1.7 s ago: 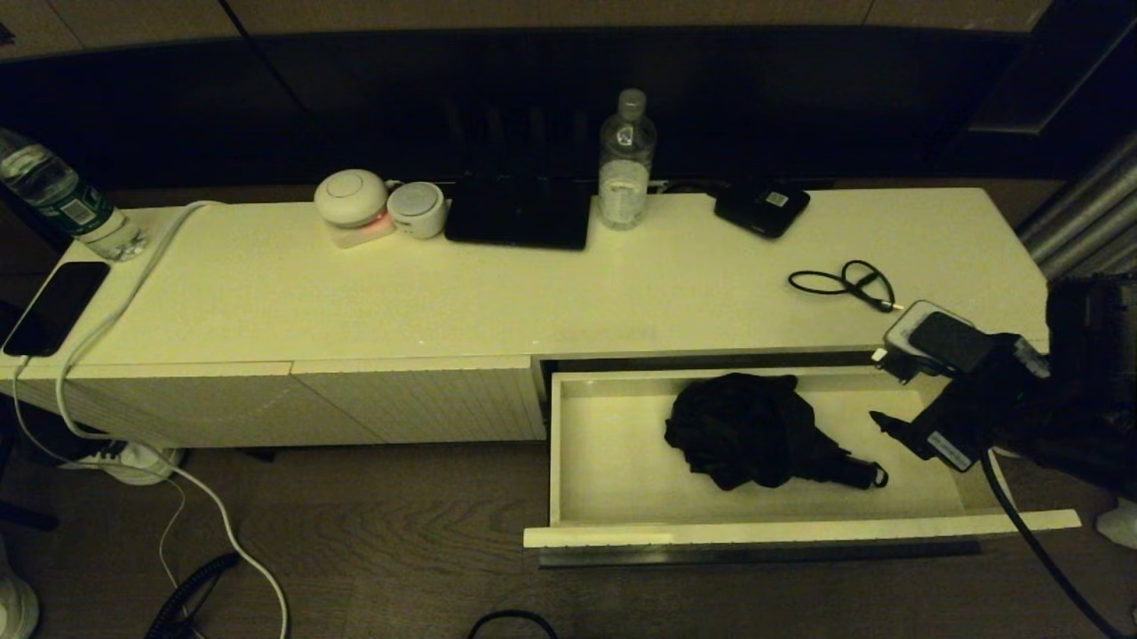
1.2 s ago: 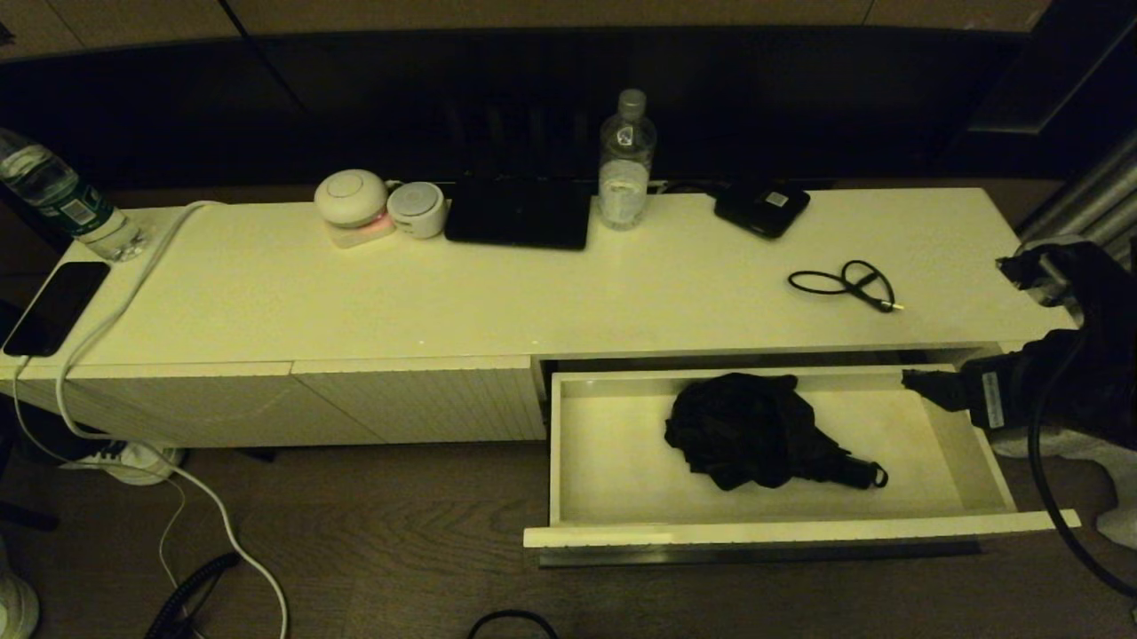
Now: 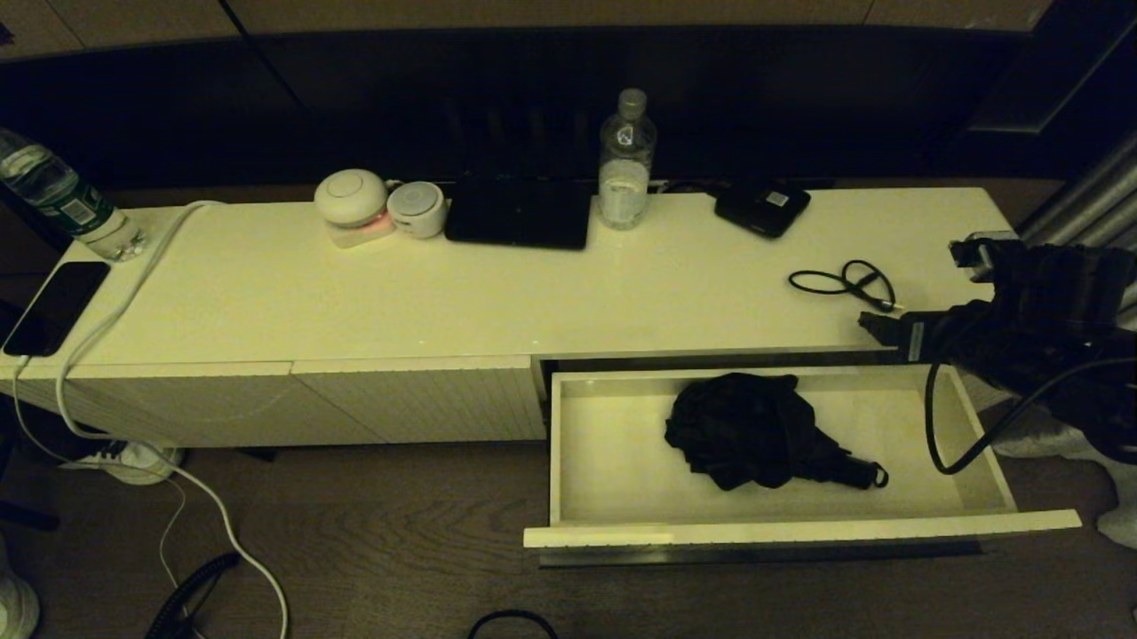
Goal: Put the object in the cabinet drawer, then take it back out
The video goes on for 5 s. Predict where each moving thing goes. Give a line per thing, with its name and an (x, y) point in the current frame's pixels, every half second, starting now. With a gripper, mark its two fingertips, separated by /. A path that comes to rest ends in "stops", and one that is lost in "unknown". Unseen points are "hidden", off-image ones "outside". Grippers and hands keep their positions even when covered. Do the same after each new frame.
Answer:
robot's right gripper: (863, 318)/(946, 318) (861, 306)/(941, 308) (851, 302)/(928, 302) (844, 306)/(919, 306) (840, 305)/(915, 304) (836, 306)/(909, 305) (833, 298)/(906, 297) (831, 288)/(903, 287) (830, 283)/(899, 282) (848, 288)/(874, 288) (858, 287)/(862, 286)

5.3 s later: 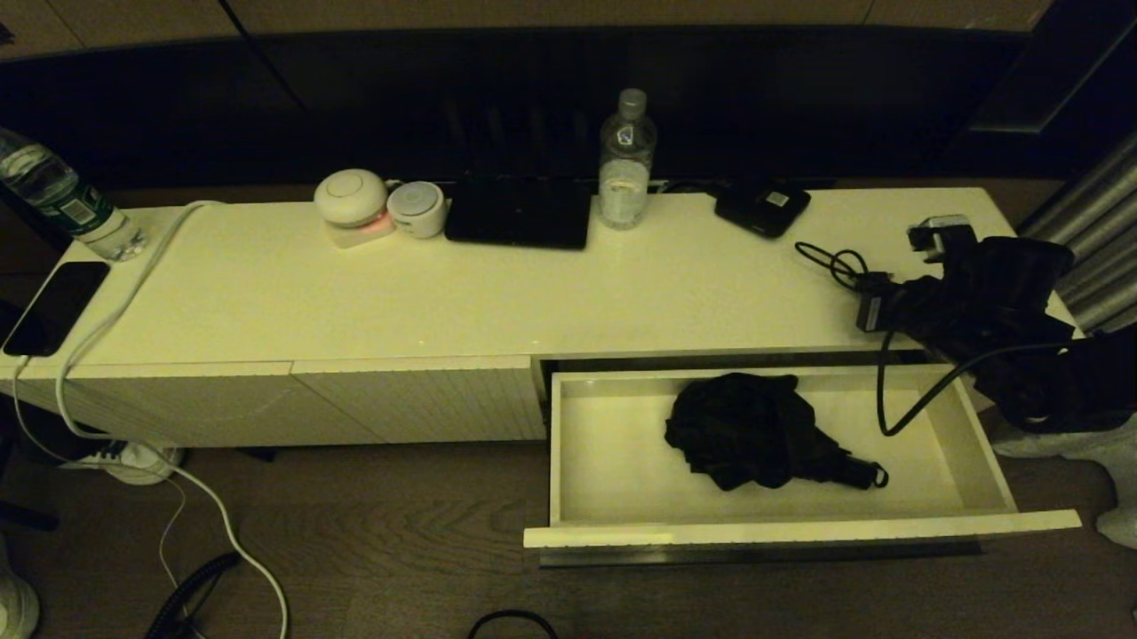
black coiled cable: (839, 268) (852, 308) (836, 348) (805, 387) (775, 426) (752, 422) stops
robot's right gripper: (864, 284)/(868, 284) (891, 300)/(896, 299) (878, 419)/(882, 417) (851, 459)/(854, 458) (822, 453)/(826, 452) (784, 426)/(788, 425) (782, 421)/(786, 420) (778, 420)/(806, 413) (772, 405)/(828, 388) (791, 440)/(860, 411) (838, 479)/(861, 459)

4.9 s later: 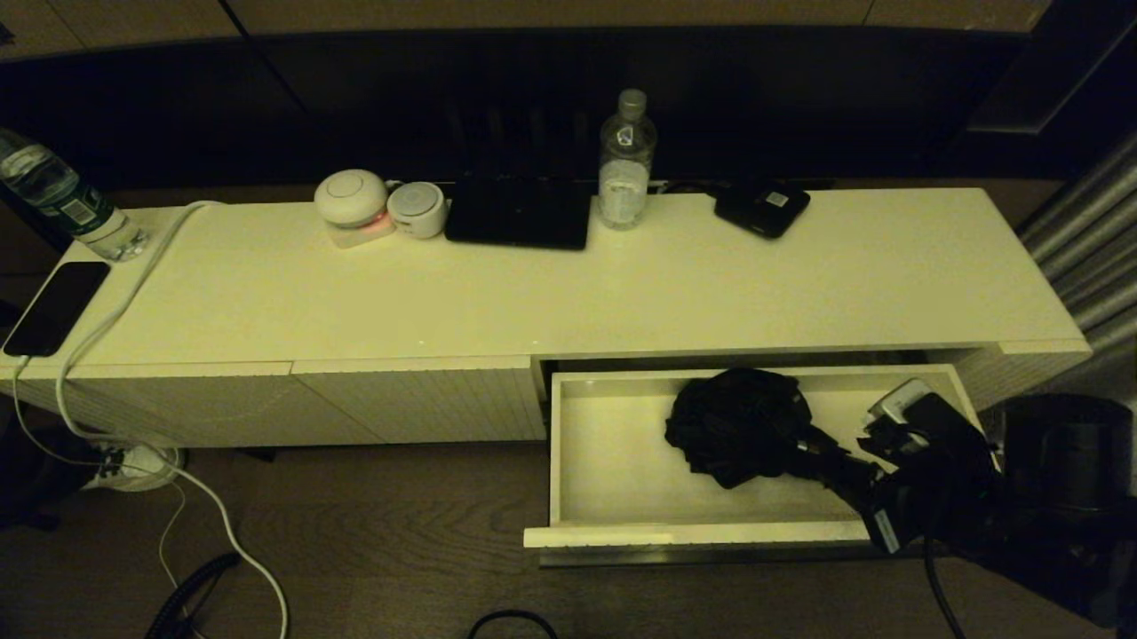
black coiled cable: (748, 419) (748, 419) (748, 419) (747, 417) (745, 406) (741, 386) (737, 362) (734, 344) hidden hidden hidden
white cabinet drawer: (773, 460) (773, 460) (773, 460) (772, 457) (770, 444) (766, 421) (761, 395) (756, 372) (752, 352) (750, 346) (749, 341)
black folded umbrella: (760, 431) (760, 431) (760, 431) (760, 429) (756, 417) (751, 396) (745, 371) (740, 346) (733, 326) hidden hidden
robot's right gripper: (821, 475)/(860, 448) (860, 539)/(862, 537) (835, 578)/(836, 576) (812, 574)/(813, 572) (799, 544)/(800, 542) (785, 504)/(786, 502) (782, 468)/(783, 467) (774, 427)/(775, 426) (769, 401)/(770, 400) (764, 386)/(765, 385) (767, 377)/(768, 376)

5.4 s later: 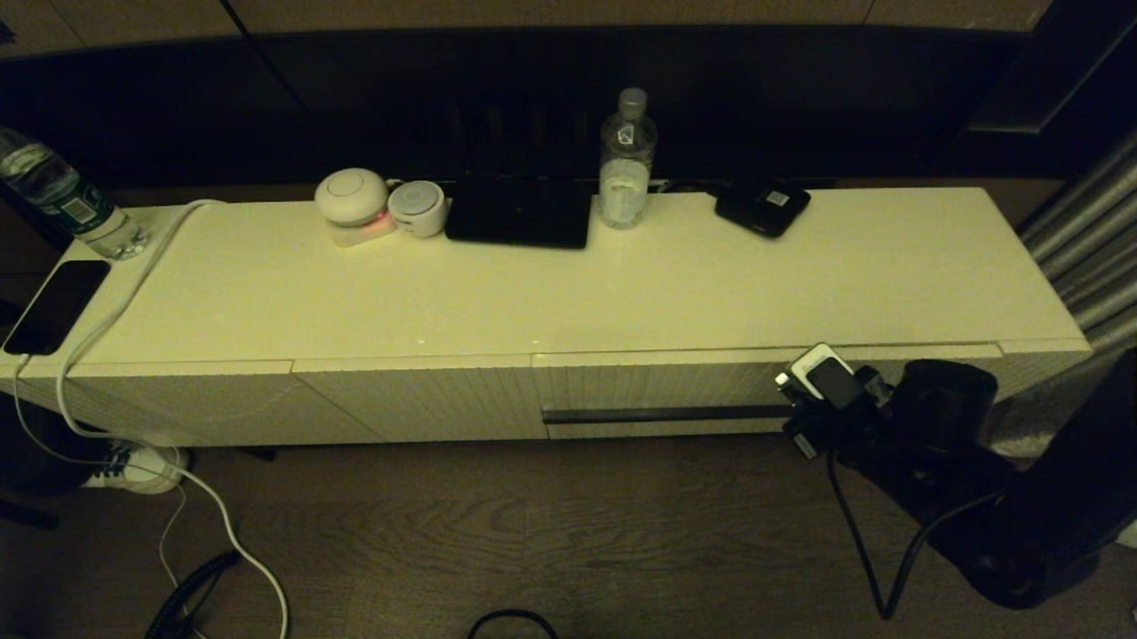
robot's right gripper: (789, 379)/(791, 378) (883, 429)/(884, 428) (954, 616)/(955, 613) (889, 603)/(889, 600) (782, 539)/(782, 537) (731, 542)/(740, 488) (759, 565)/(757, 488) (754, 537)/(747, 458) (756, 524)/(750, 447) (751, 507)/(747, 433) (750, 493)/(748, 422)

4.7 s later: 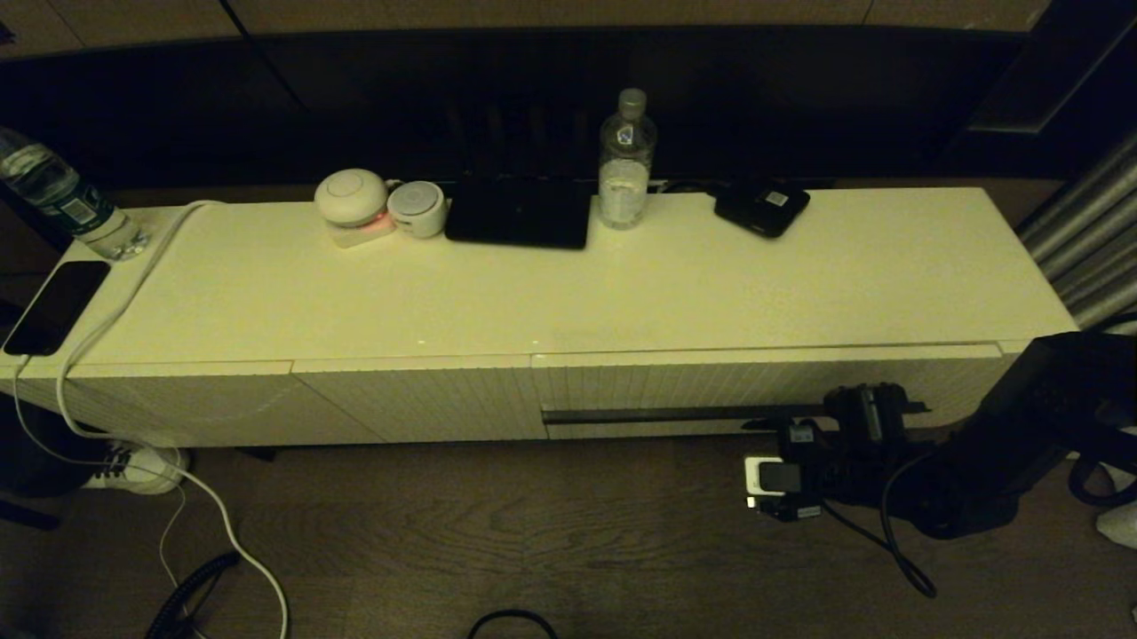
robot's right gripper: (750, 503)/(747, 430) (750, 488)/(750, 417) (745, 478)/(746, 409) (746, 479)/(747, 412) (750, 491)/(751, 422) (754, 524)/(753, 450) (752, 517)/(753, 443) (741, 483)/(746, 412) (738, 476)/(744, 408) (738, 484)/(745, 416) (742, 506)/(747, 436)

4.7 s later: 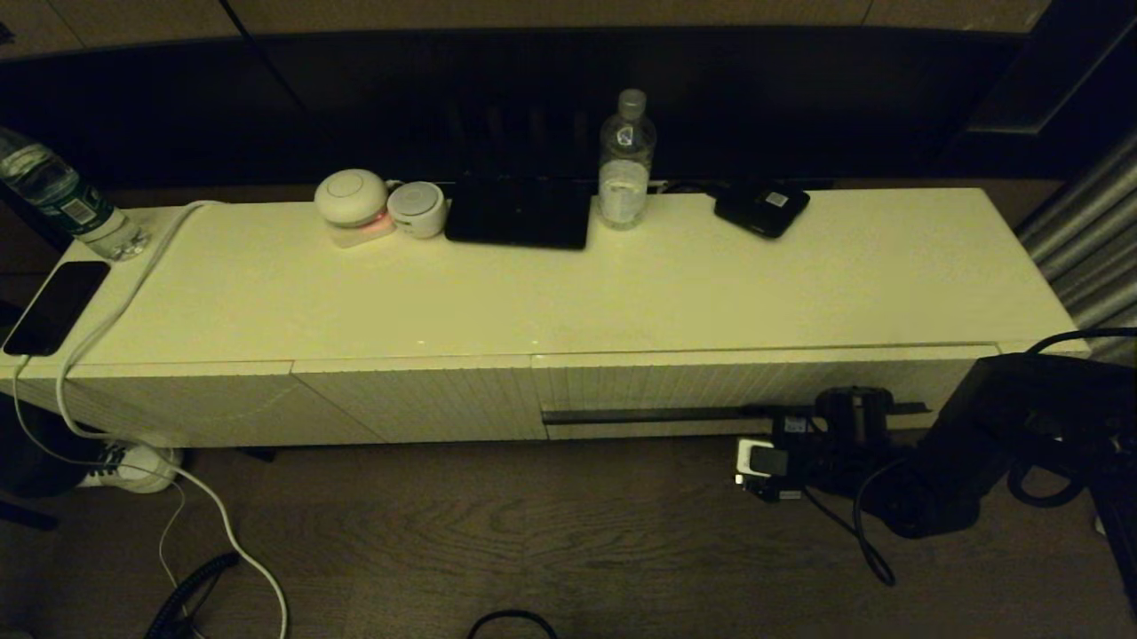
white cabinet drawer: (748, 337) (752, 354) (756, 374) stops
robot's right gripper: (740, 493)/(745, 425) (747, 522)/(750, 450) (760, 547)/(761, 471) (770, 567)/(772, 486) (775, 550)/(780, 468) (826, 498)/(842, 442) (886, 439)/(887, 437) (826, 415)/(827, 413) (799, 385)/(800, 384) (792, 381)/(793, 380) (785, 370)/(786, 369)

